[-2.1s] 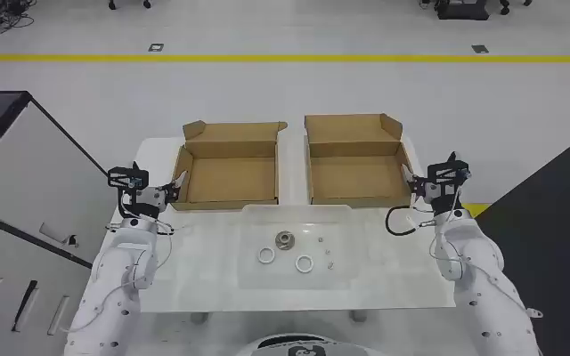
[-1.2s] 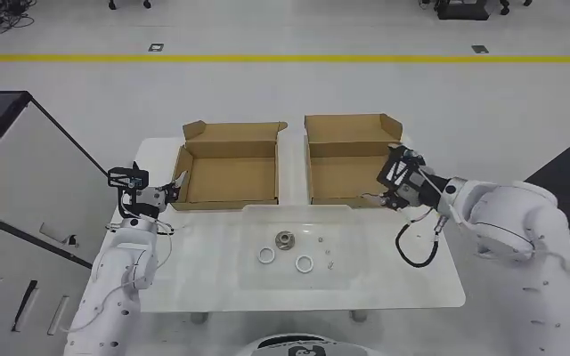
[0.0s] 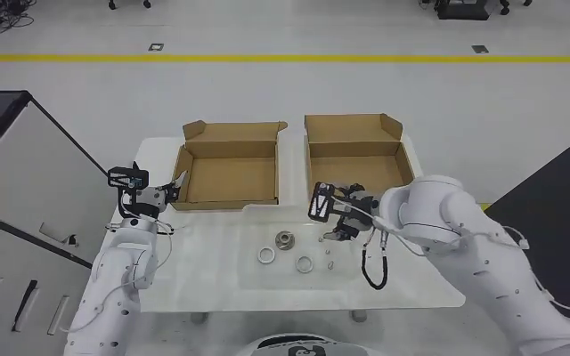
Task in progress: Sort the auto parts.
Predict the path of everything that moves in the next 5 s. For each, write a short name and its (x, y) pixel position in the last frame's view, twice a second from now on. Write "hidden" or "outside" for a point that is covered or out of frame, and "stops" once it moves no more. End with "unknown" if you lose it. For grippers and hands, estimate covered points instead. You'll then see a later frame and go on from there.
silver hex bolt: (330, 265) (330, 265) (330, 265) (330, 265) (330, 265) hidden hidden (326, 257) (324, 238) (329, 222) (340, 169)
robot's right gripper: (334, 212) (334, 237) (335, 242) (335, 252) (334, 258) (331, 260) (331, 261) (326, 250) (332, 226) (333, 223) (353, 161)

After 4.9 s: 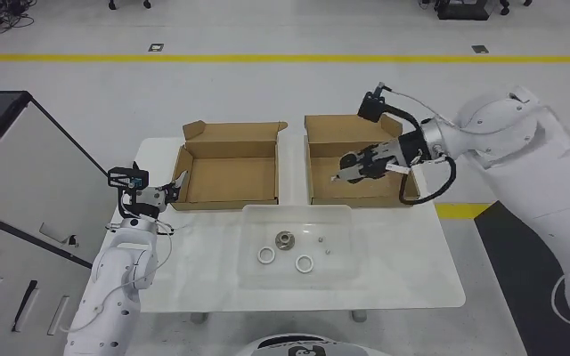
silver hex bolt: (335, 178) (358, 133) (393, 110) (428, 87) (424, 84) (412, 86) (399, 89) (410, 89) (425, 90) (428, 97) (445, 88)
robot's right gripper: (347, 171) (371, 132) (374, 104) (413, 93) (443, 95) (482, 88) (419, 92) (471, 89) (411, 105) (428, 108) (442, 101)

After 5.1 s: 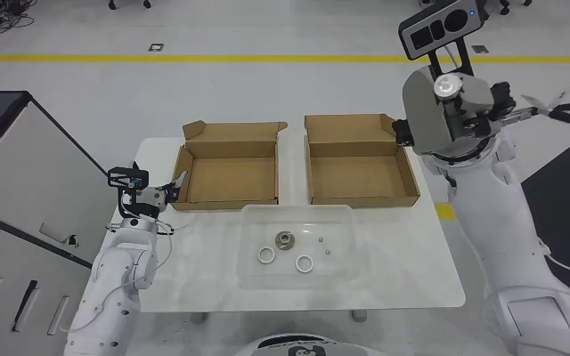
silver hex bolt: (448, 86) (420, 89) (391, 91) (372, 98) (358, 106) (353, 116) (363, 133) hidden hidden hidden hidden
robot's right gripper: (442, 102) (442, 102) (403, 103) (388, 105) (372, 104) (363, 111) (373, 136) (385, 152) (387, 165) (393, 173) (391, 176)

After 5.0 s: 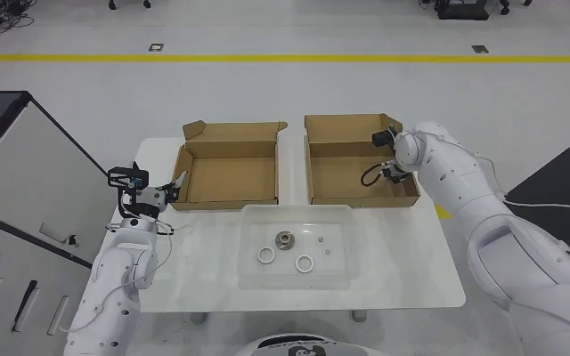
robot's right gripper: (391, 176) (390, 177) (378, 154) (365, 141) (352, 182) (349, 190) (333, 215) (327, 235) (323, 241) stops

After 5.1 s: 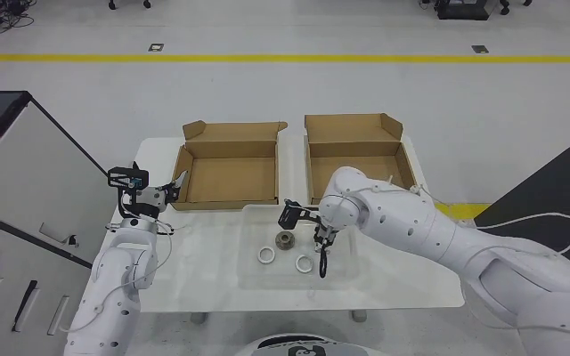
small silver screw: hidden hidden hidden hidden hidden hidden (332, 214) (332, 208) (362, 184) (408, 169) (426, 156)
robot's right gripper: (322, 239) (321, 239) (322, 239) (323, 239) (322, 237) (322, 228) (344, 212) (343, 206) (372, 185) (412, 172) (424, 170)

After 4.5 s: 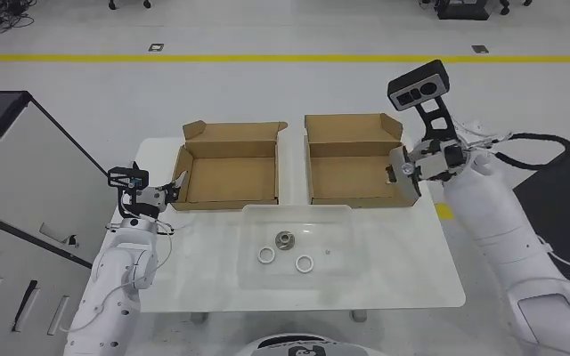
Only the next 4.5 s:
small silver screw: (408, 169) (426, 156) (431, 145) (433, 135) (439, 135) (434, 141) (448, 140) (474, 135) (454, 117) (409, 113)
robot's right gripper: (412, 172) (424, 170) (466, 139) (435, 143) (484, 131) (447, 146) (460, 151) (477, 147) (458, 127) (418, 118)

